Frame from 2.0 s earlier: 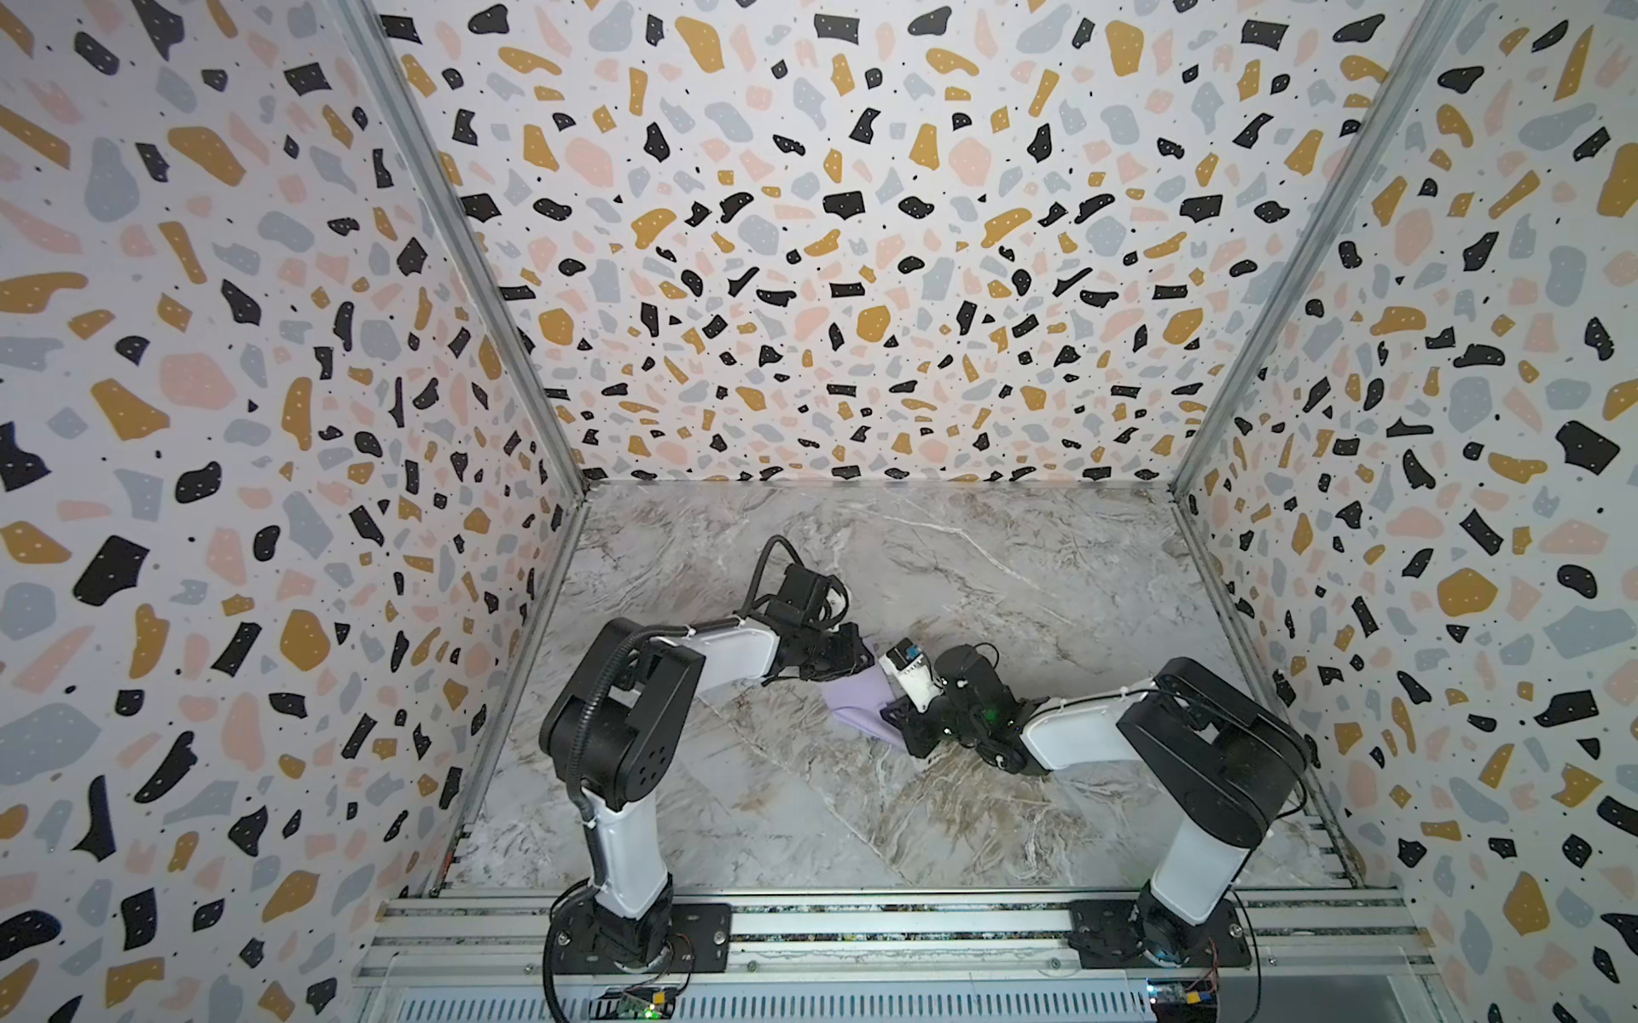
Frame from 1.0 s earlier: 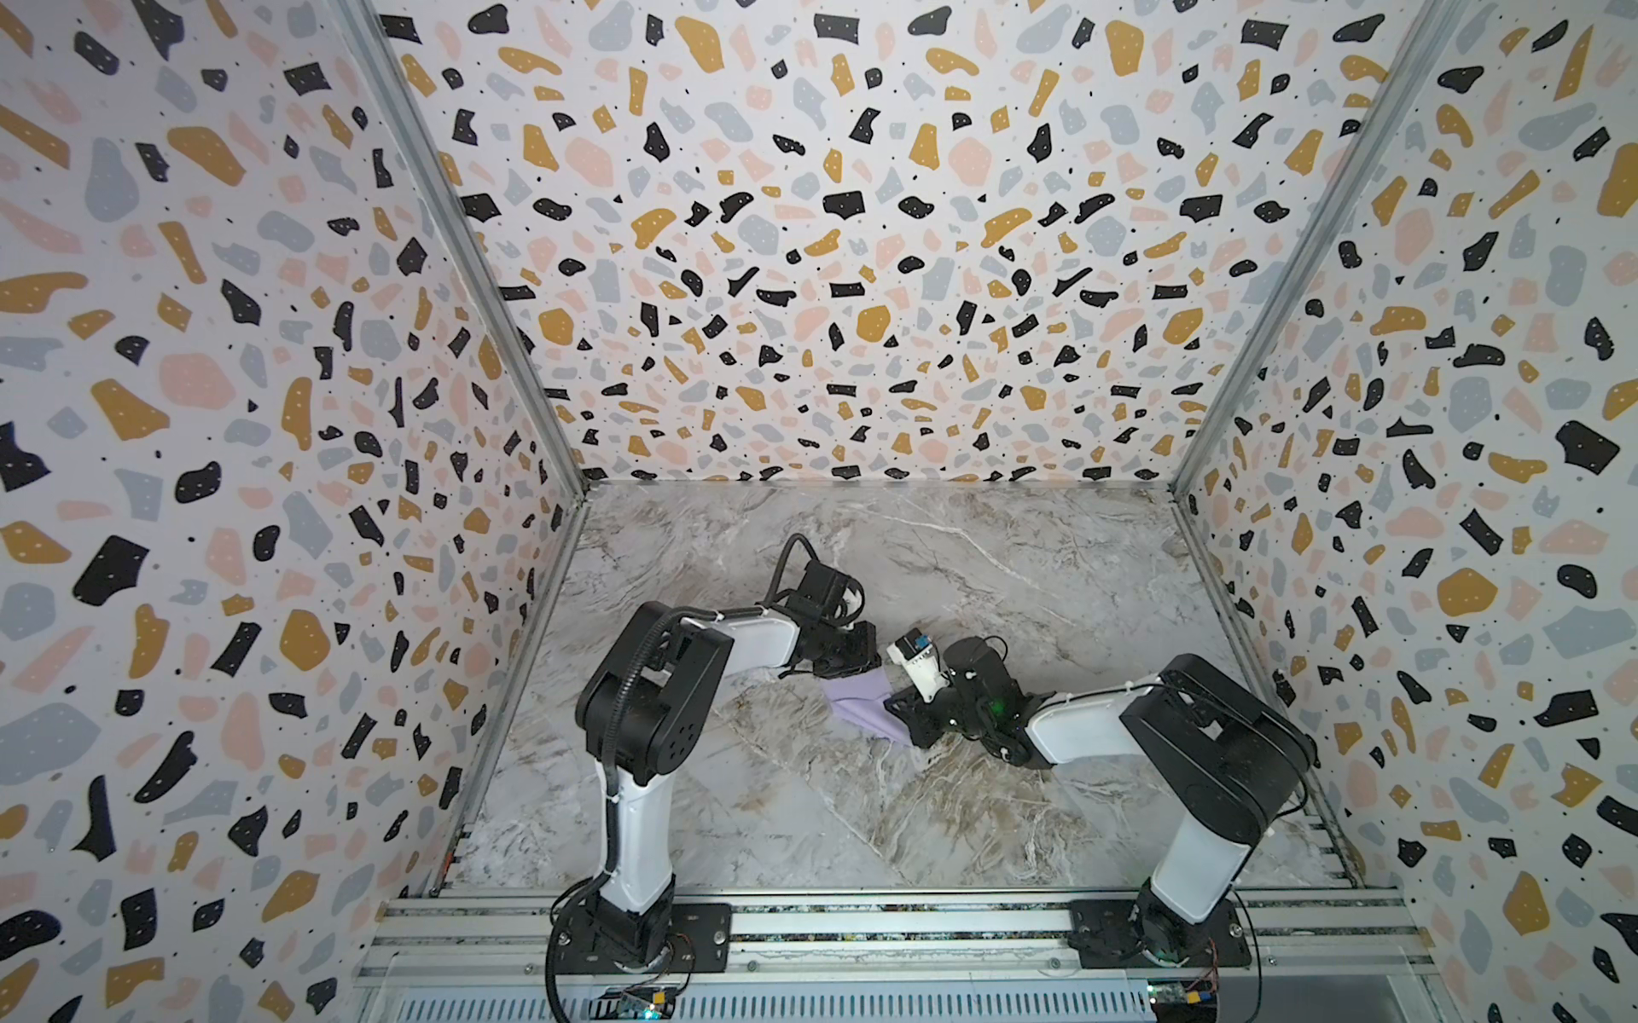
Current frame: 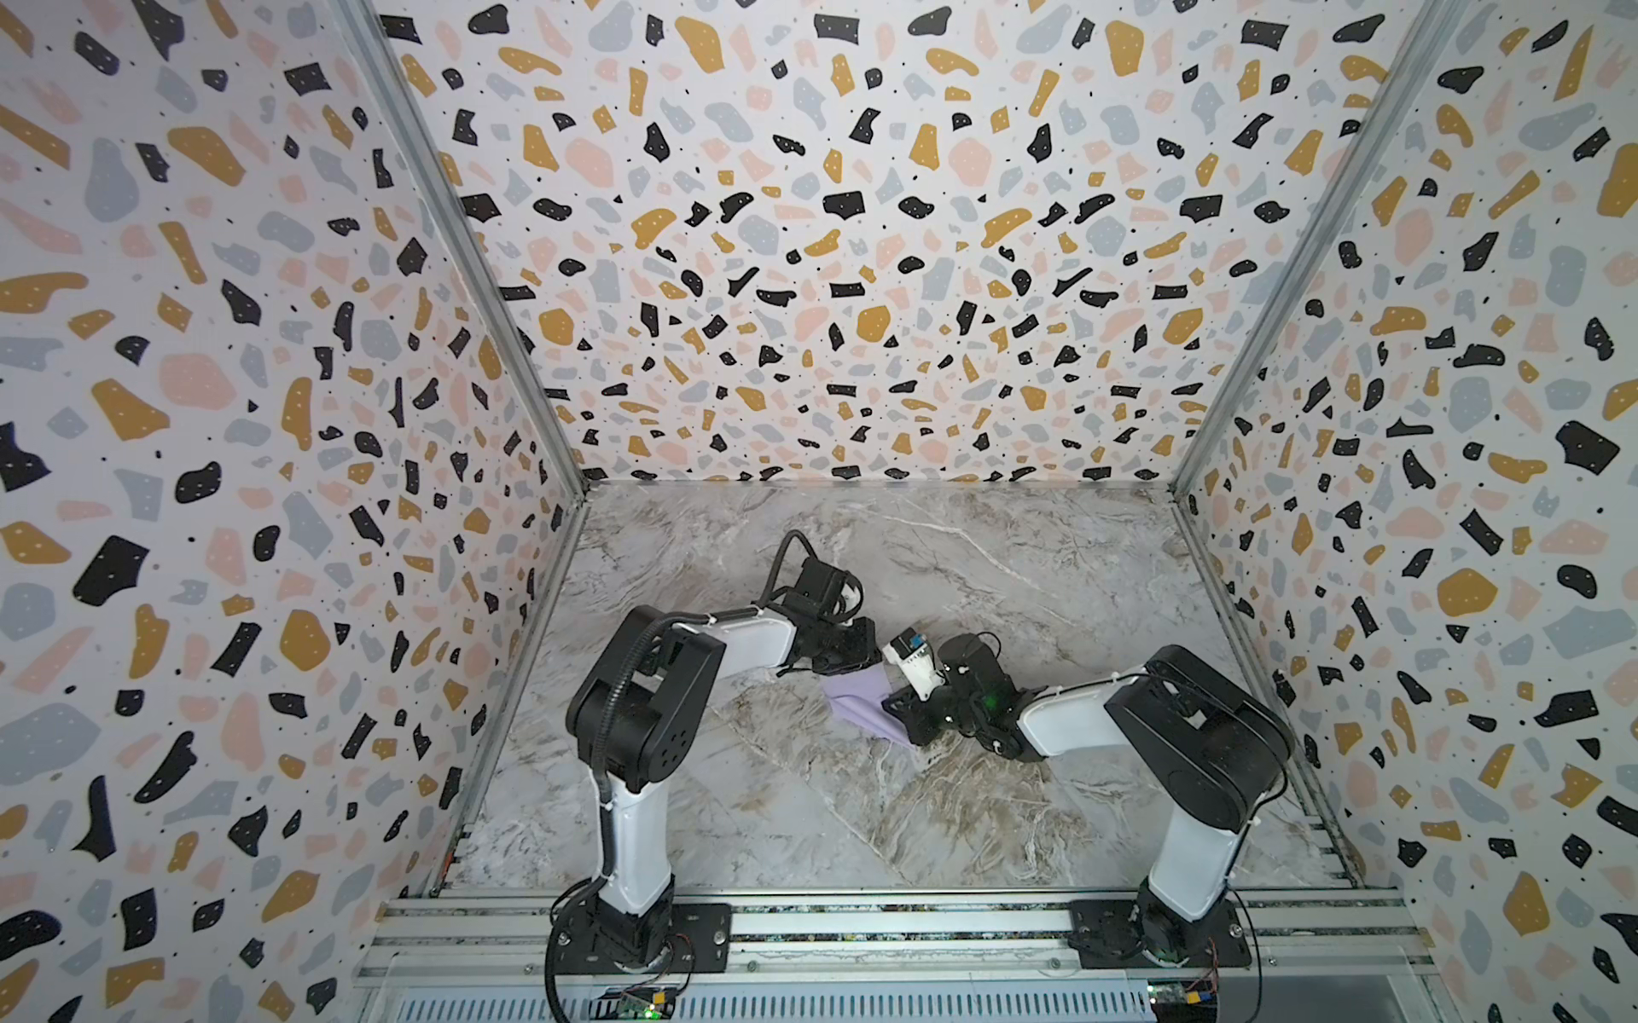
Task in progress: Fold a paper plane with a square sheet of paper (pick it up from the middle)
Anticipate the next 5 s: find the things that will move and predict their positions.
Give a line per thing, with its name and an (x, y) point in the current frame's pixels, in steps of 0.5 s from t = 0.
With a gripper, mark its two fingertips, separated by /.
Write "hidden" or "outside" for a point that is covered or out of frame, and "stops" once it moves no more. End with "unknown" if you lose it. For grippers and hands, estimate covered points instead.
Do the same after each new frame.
robot's left gripper: (877, 654)/(879, 654) (849, 661)/(850, 661) (844, 668)/(844, 668) (844, 668)/(844, 668) (844, 668)/(844, 668) (844, 668)/(844, 668) (844, 668)/(844, 668) (843, 668)/(843, 668) (844, 669)/(844, 669) (846, 661)/(850, 661) (872, 688)/(875, 688)

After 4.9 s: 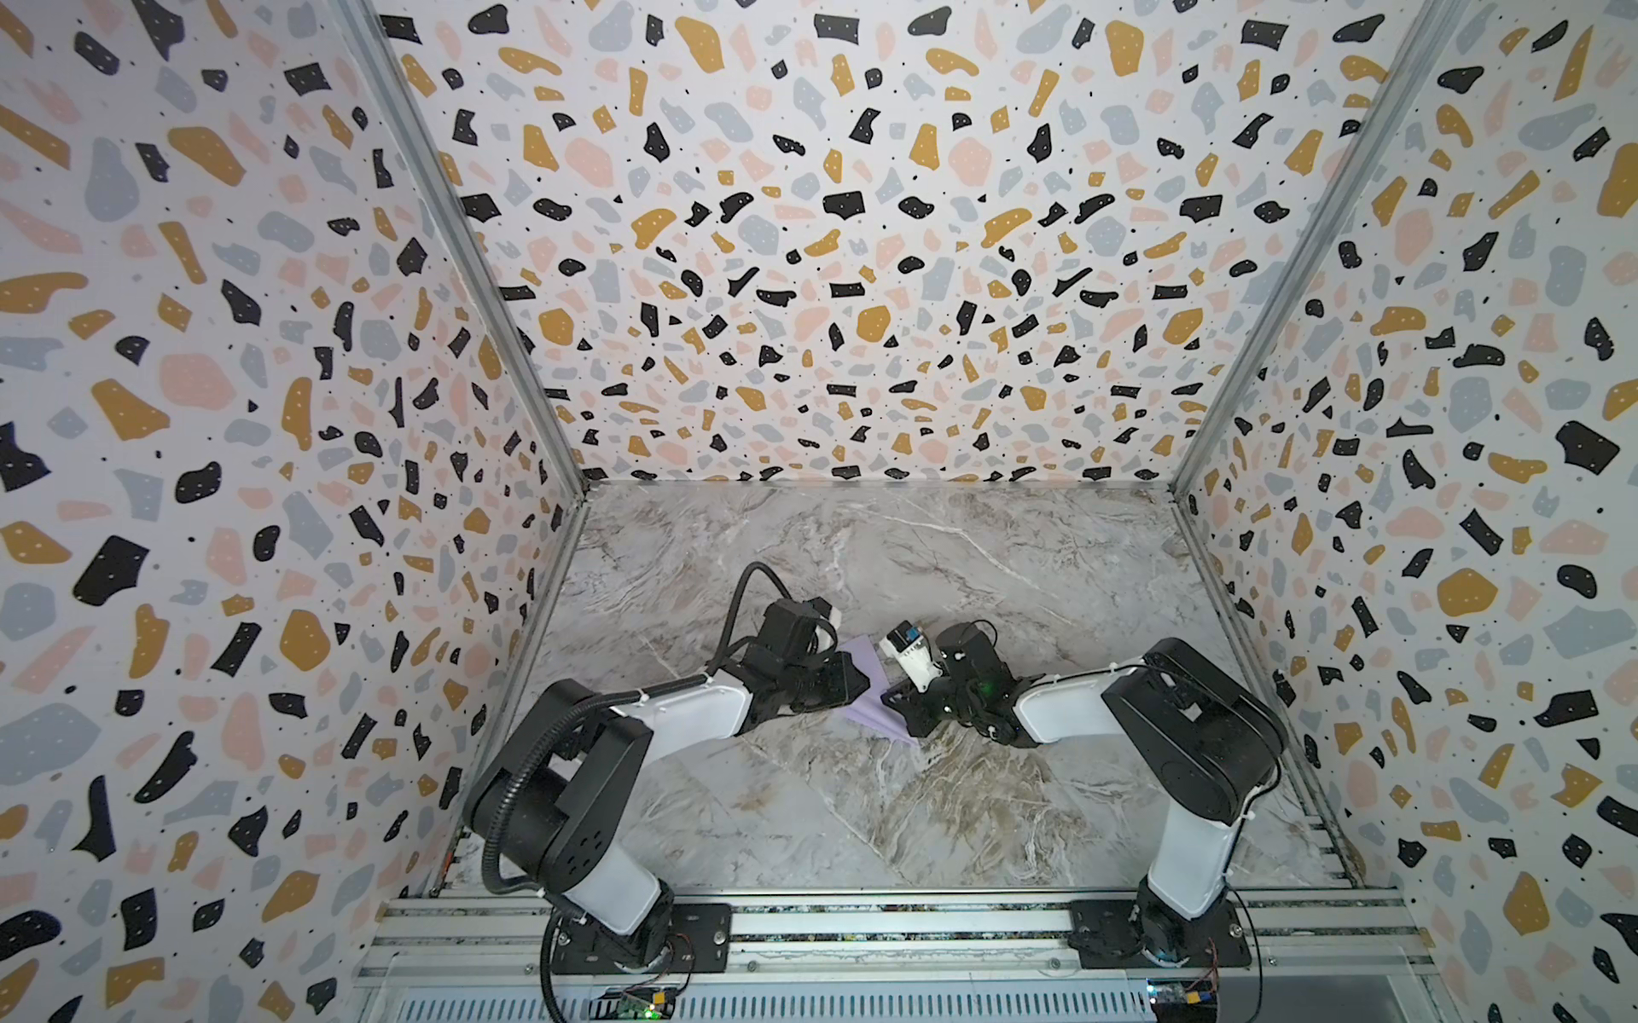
robot's right gripper: (883, 698)/(883, 698) (883, 698)/(883, 698) (883, 698)/(883, 698) (879, 697)/(884, 693) (888, 679)/(901, 678) (881, 725)/(882, 725) (889, 728)/(889, 728) (898, 730)/(900, 730) (921, 739)/(923, 739) stops

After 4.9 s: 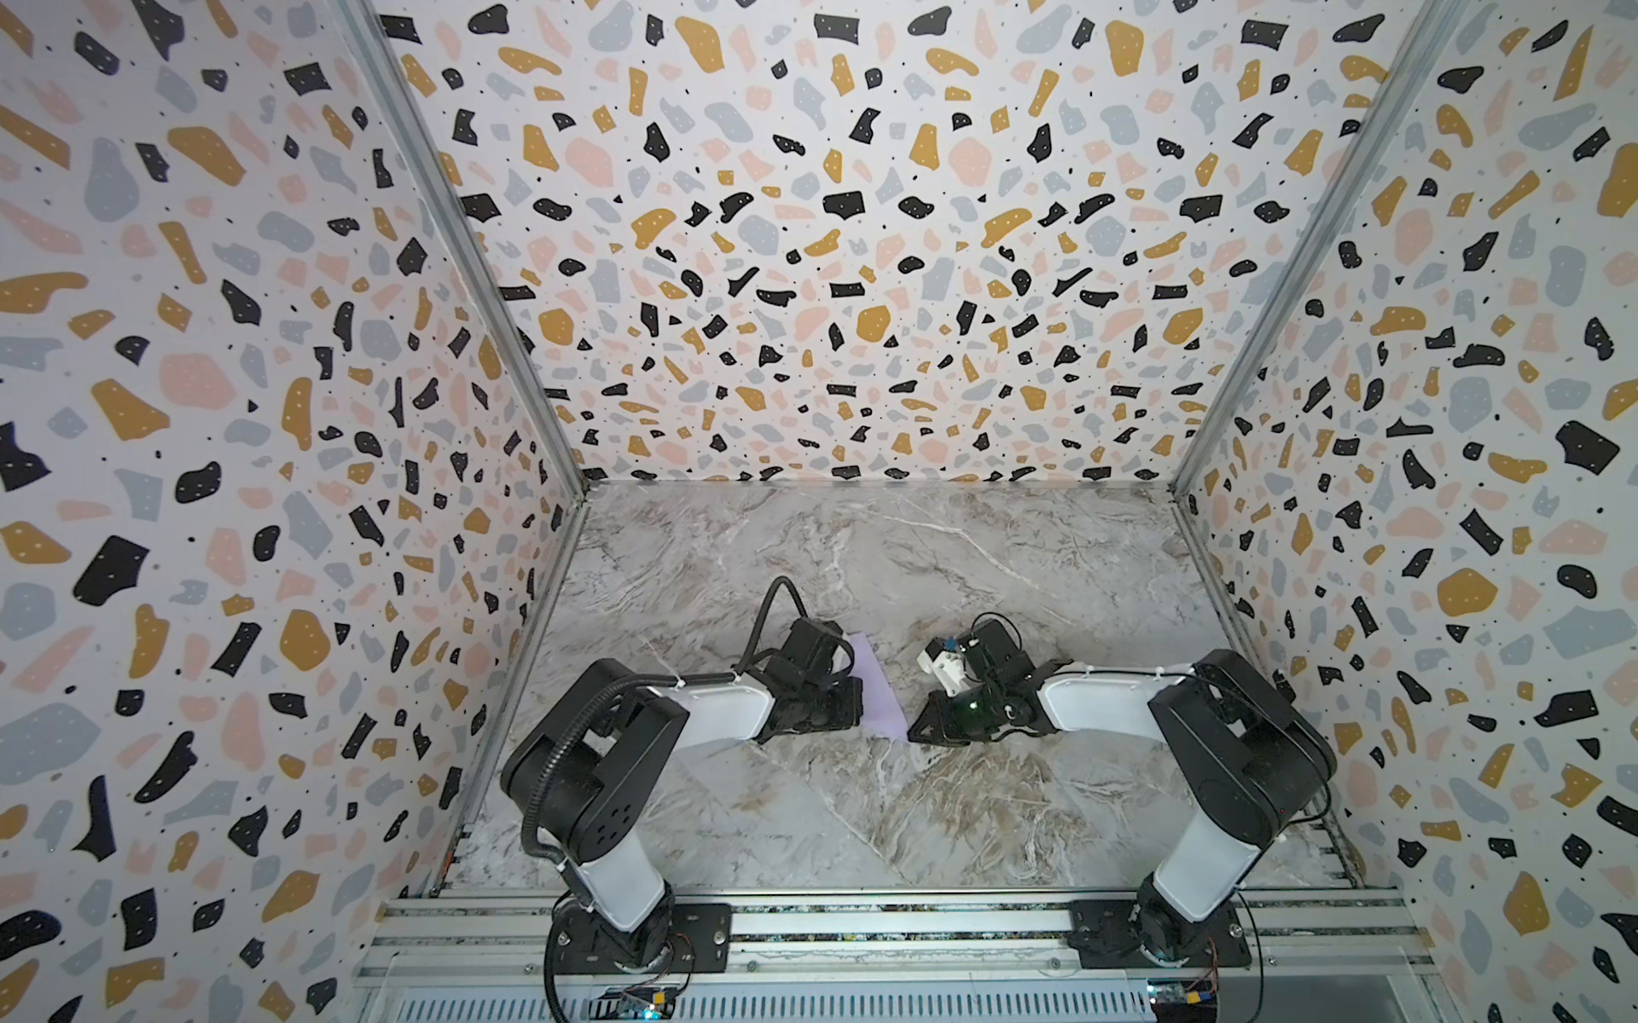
robot's left gripper: (858, 706)/(858, 706) (839, 703)/(841, 704) (815, 702)/(818, 702) (850, 688)/(852, 688) (847, 701)/(847, 701) (845, 698)/(845, 698) (844, 699)/(844, 699) (844, 699)/(844, 699) (847, 676)/(866, 676) (814, 700)/(845, 692) (841, 693)/(862, 687)
robot's right gripper: (909, 735)/(911, 736) (909, 735)/(911, 735) (907, 733)/(910, 733) (907, 733)/(910, 733) (907, 731)/(911, 731) (874, 715)/(876, 715) (876, 722)/(877, 722) (911, 737)/(913, 737) (922, 712)/(938, 711) (917, 676)/(942, 668) (914, 667)/(941, 657)

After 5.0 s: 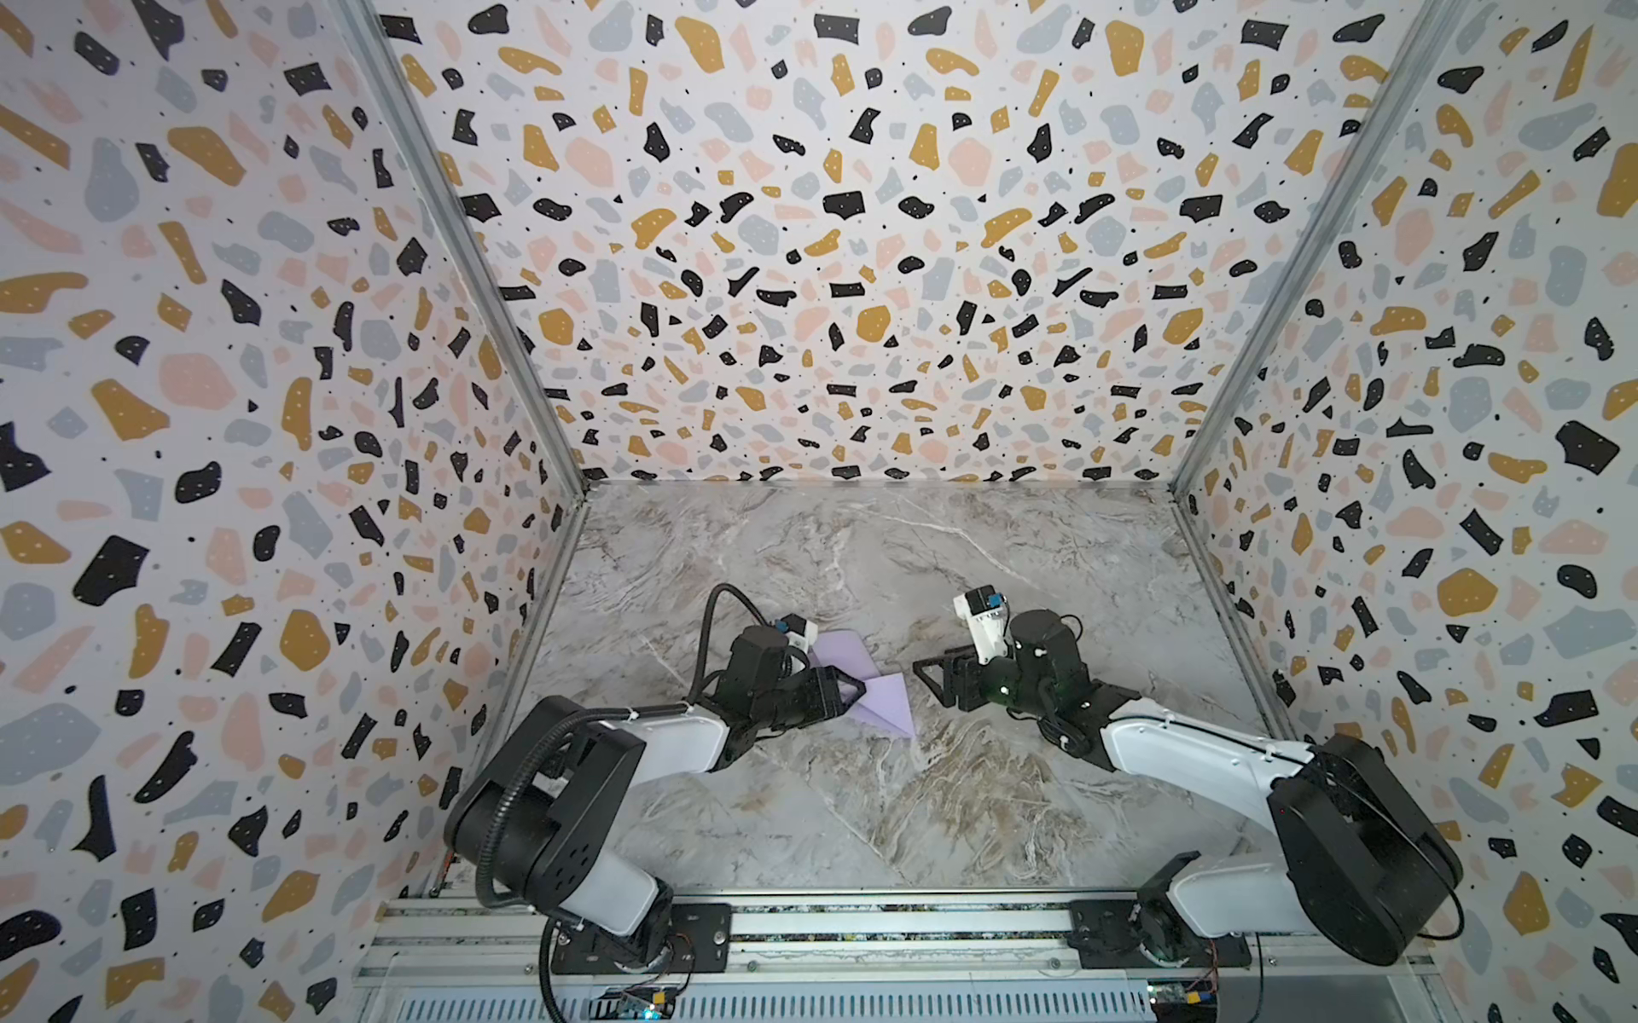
lavender folded paper: (863, 688) (860, 686) (851, 682) (844, 680) (839, 681) (834, 686) stops
robot's left gripper: (841, 693)/(862, 687) (851, 691)/(860, 688) (854, 685)/(854, 685) (849, 688)/(849, 688) (848, 689)/(848, 689) (828, 681)/(843, 672) (791, 688)/(810, 678) (824, 704)/(838, 697) stops
robot's right gripper: (914, 667)/(941, 657) (909, 666)/(936, 653) (872, 723)/(891, 695) (865, 720)/(879, 699) (858, 710)/(870, 694) (861, 708)/(863, 704) stops

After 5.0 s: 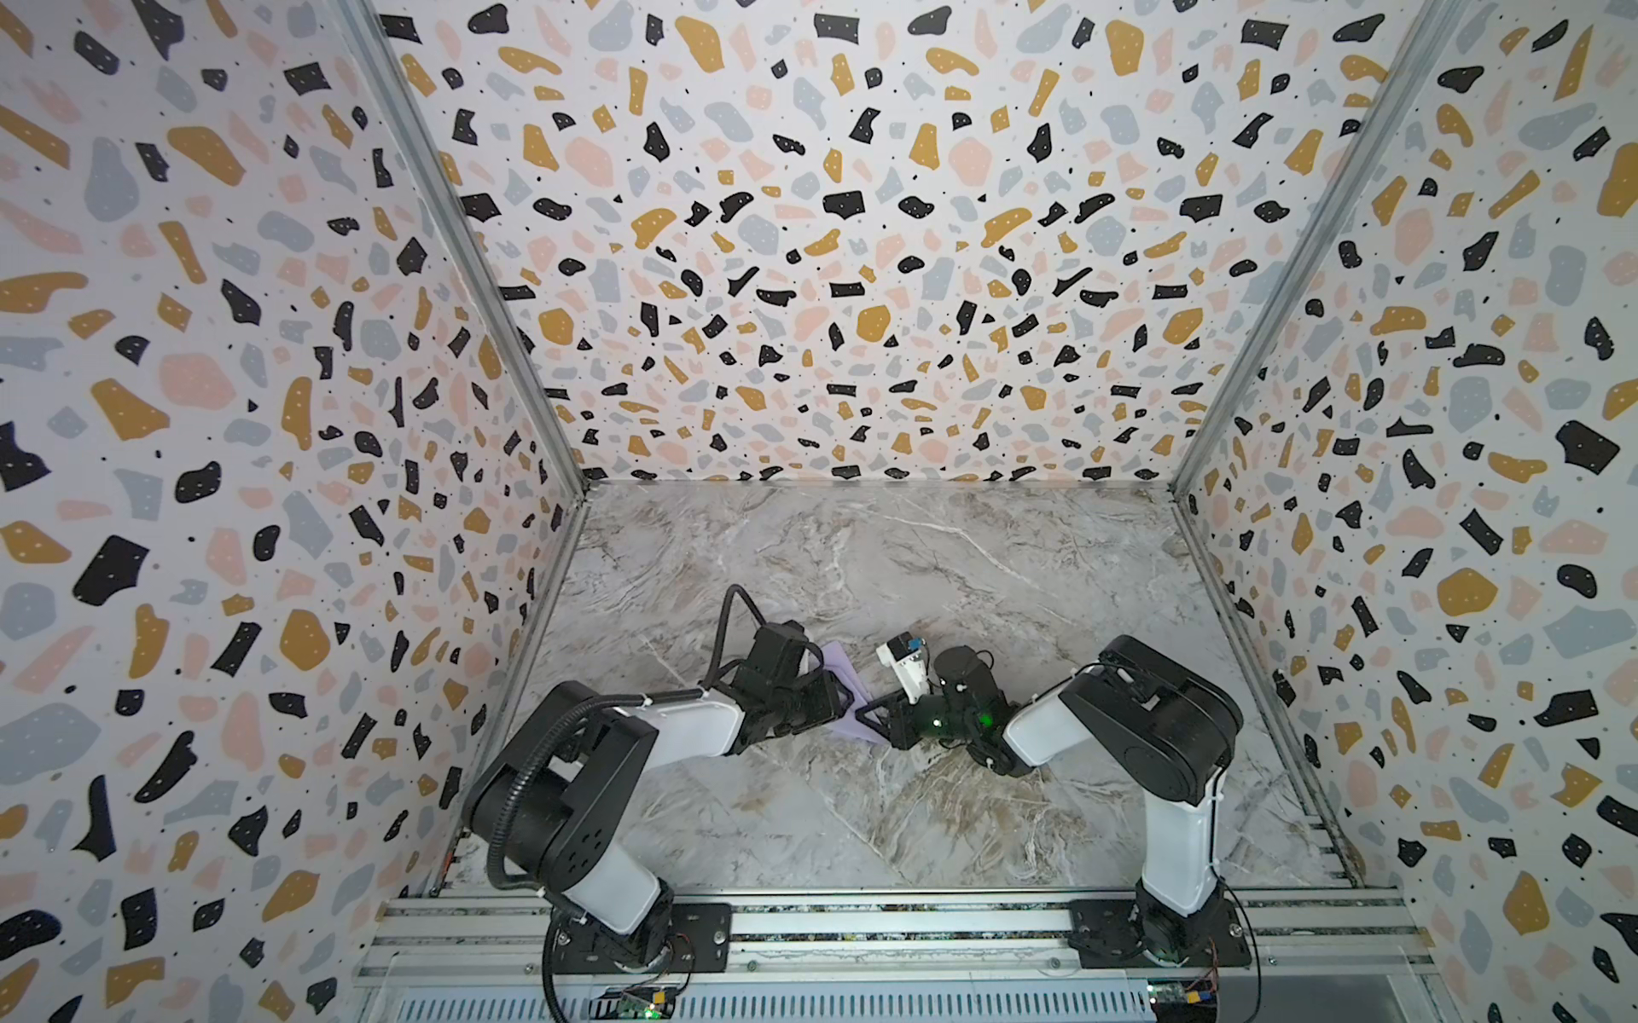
robot's right gripper: (858, 714)/(862, 712) (867, 719)/(875, 715) (875, 724)/(878, 723) (878, 727)/(878, 727) (877, 726)/(878, 726) (877, 726)/(878, 726) (876, 724)/(880, 724) (890, 708)/(896, 708) (870, 713)/(871, 713) stops

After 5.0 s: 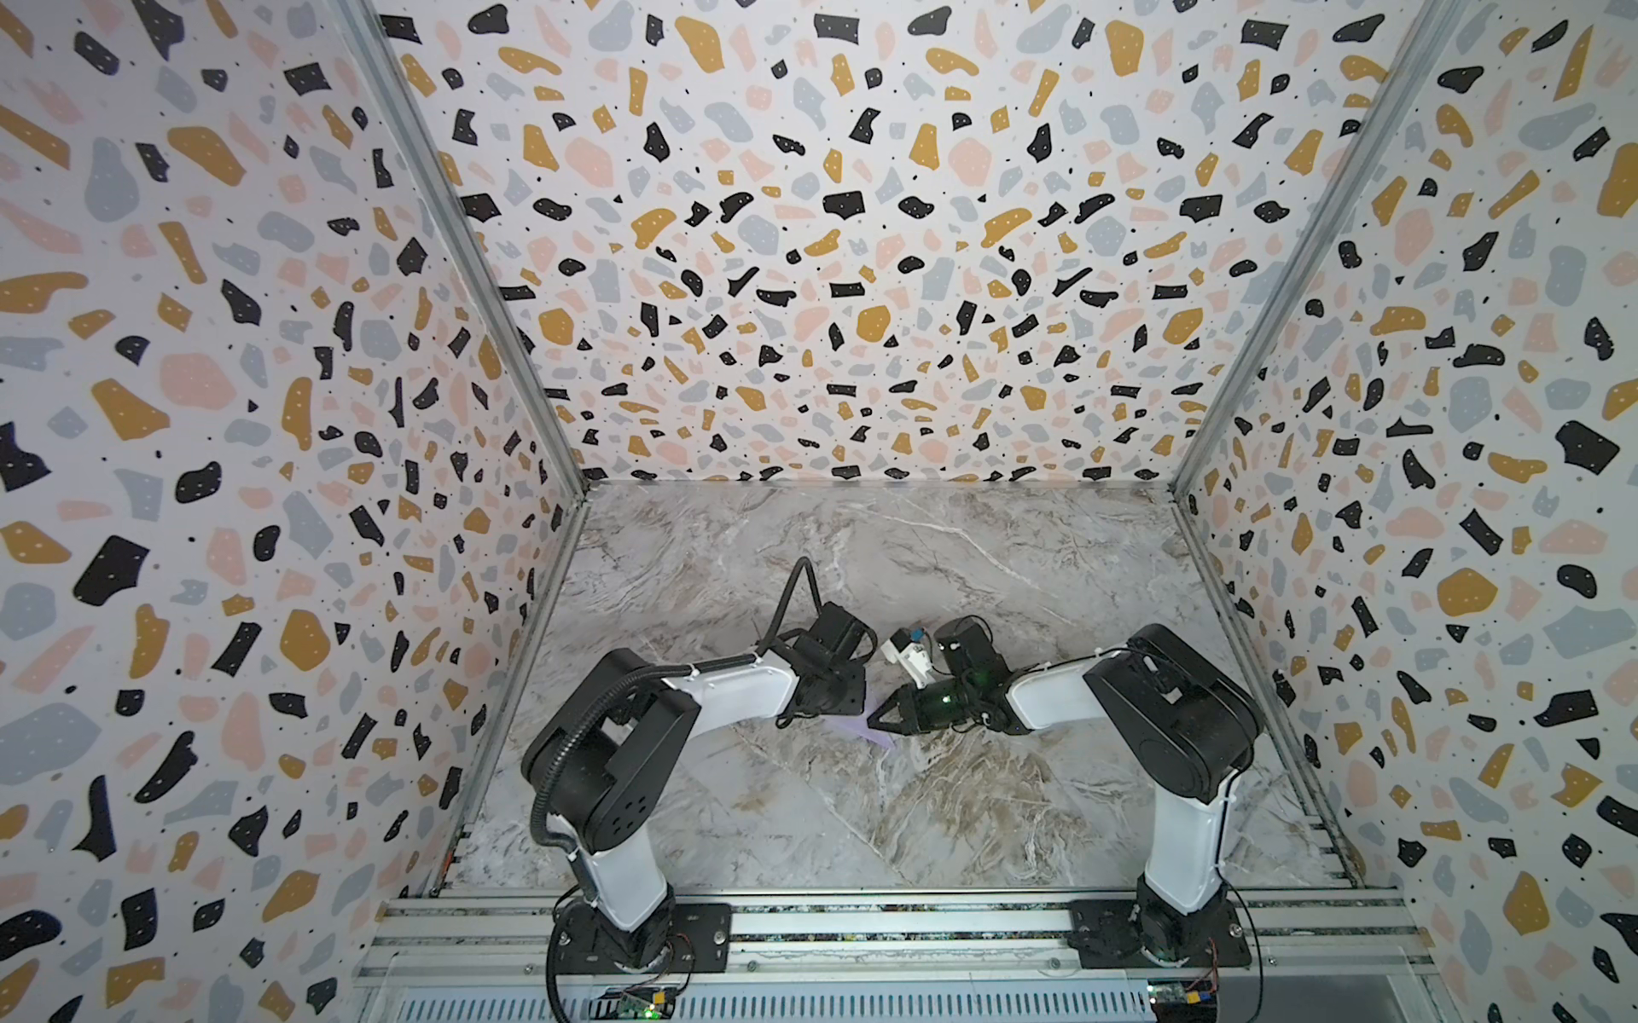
robot's right gripper: (870, 722)/(871, 722) (873, 722)/(873, 722) (873, 722)/(873, 722) (873, 722)/(873, 722) (873, 722)/(873, 722) (877, 727)/(878, 727) (895, 746)/(895, 746) (877, 721)/(878, 721) (877, 728)/(877, 728) (902, 756)/(902, 756) (867, 706)/(867, 706)

